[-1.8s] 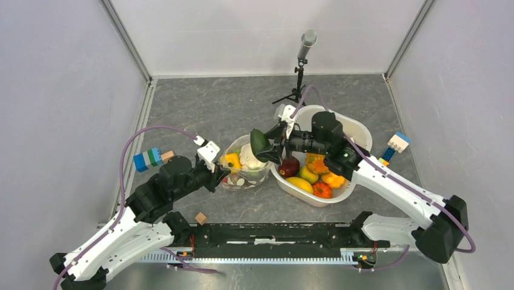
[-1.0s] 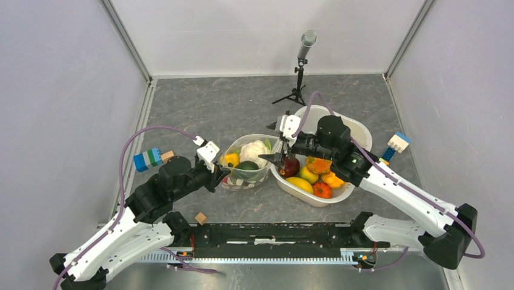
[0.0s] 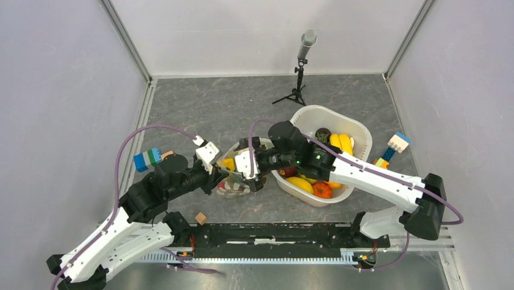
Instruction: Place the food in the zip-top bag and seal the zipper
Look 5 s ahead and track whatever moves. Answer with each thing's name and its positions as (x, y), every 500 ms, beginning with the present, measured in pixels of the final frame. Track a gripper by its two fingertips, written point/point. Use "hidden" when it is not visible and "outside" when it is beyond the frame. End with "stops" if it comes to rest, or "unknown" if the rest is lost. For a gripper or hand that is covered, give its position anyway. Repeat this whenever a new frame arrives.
clear polka-dot zip-top bag: (243, 167) (242, 168) (241, 168) (242, 170) (241, 173) (241, 180) (240, 181) (240, 184) (240, 184) (238, 185) (235, 188)
white cauliflower: hidden hidden hidden (247, 147) hidden hidden hidden hidden hidden hidden (247, 182)
yellow bell pepper: (227, 165) (225, 168) (223, 171) (224, 176) (225, 179) (226, 190) (224, 189) (224, 190) (223, 189) (220, 188) (217, 185)
robot's left gripper: (228, 172)/(228, 172) (228, 176)/(229, 176) (228, 179)/(228, 179) (227, 181)/(228, 181) (230, 180)/(230, 180) (230, 181)/(231, 182) (230, 180)/(230, 180) (231, 182)/(231, 183) (229, 182)/(229, 183) (227, 180)/(227, 181) (226, 180)/(226, 181)
robot's right gripper: (241, 180)/(234, 152) (236, 173)/(231, 145) (235, 176)/(227, 153) (234, 174)/(229, 157) (236, 178)/(227, 154) (237, 172)/(227, 146) (241, 180)/(227, 156) (241, 180)/(226, 155) (238, 180)/(226, 162) (235, 180)/(228, 168) (231, 175)/(231, 175)

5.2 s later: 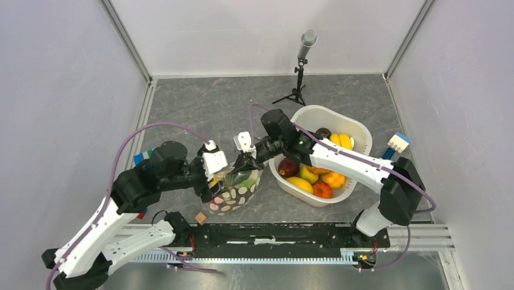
yellow bell pepper: (215, 183) (219, 176) (224, 169) (228, 176) (229, 178) (230, 179) (230, 181) (230, 181) (230, 181) (226, 182) (218, 181)
robot's left gripper: (221, 166)/(229, 189) (217, 160)/(233, 180) (224, 151)/(240, 170) (238, 162)/(240, 164) (236, 162)/(236, 162) (240, 166)/(240, 166) (240, 168)/(240, 168) (239, 168)/(239, 168) (239, 168)/(239, 168) (231, 168)/(231, 168) (219, 167)/(219, 167)
robot's right gripper: (232, 171)/(232, 171) (239, 158)/(239, 158) (242, 160)/(242, 160) (242, 161)/(242, 161) (241, 162)/(241, 158) (235, 169)/(234, 153) (232, 168)/(231, 158) (232, 168)/(230, 158) (231, 164)/(231, 164) (234, 163)/(234, 163) (238, 163)/(238, 163)

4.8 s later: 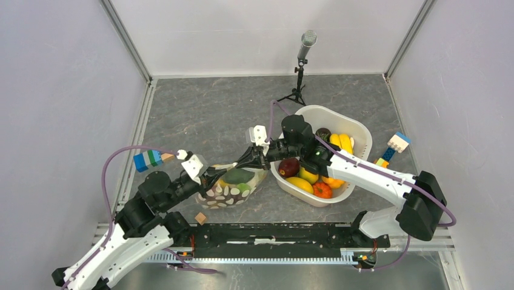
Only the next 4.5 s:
clear polka-dot zip-top bag: (230, 185) (226, 184) (224, 182) (225, 180) (225, 178) (225, 174) (220, 156) stops
dark green avocado: (238, 175) (227, 172) (224, 170) (222, 168) (222, 167) (222, 161) (213, 145) (212, 144) hidden hidden
white cauliflower: (248, 181) (244, 177) (243, 174) (242, 172) (242, 170) (241, 166) (233, 147) stops
yellow bell pepper: (222, 182) (213, 179) (210, 177) (208, 175) (207, 174) (209, 168) (207, 149) stops
white basket of toy fruit: (320, 155) (320, 155) (320, 155) (320, 155) (320, 155) (320, 155) (320, 155) (323, 155) (340, 155) (342, 155)
robot's left gripper: (225, 168)/(225, 168) (211, 165)/(211, 165) (205, 165)/(205, 165) (202, 163)/(202, 163) (202, 163)/(202, 163) (204, 154)/(205, 155) (182, 141)/(209, 144) (193, 143)/(218, 147) (202, 145)/(226, 149) (181, 143)/(202, 133)
robot's right gripper: (236, 163)/(236, 163) (242, 161)/(242, 161) (249, 158)/(249, 158) (261, 156)/(261, 156) (268, 154)/(268, 154) (266, 151)/(266, 150) (258, 130)/(270, 112) (248, 170)/(258, 151) (270, 170)/(283, 151) (325, 129)/(350, 126)

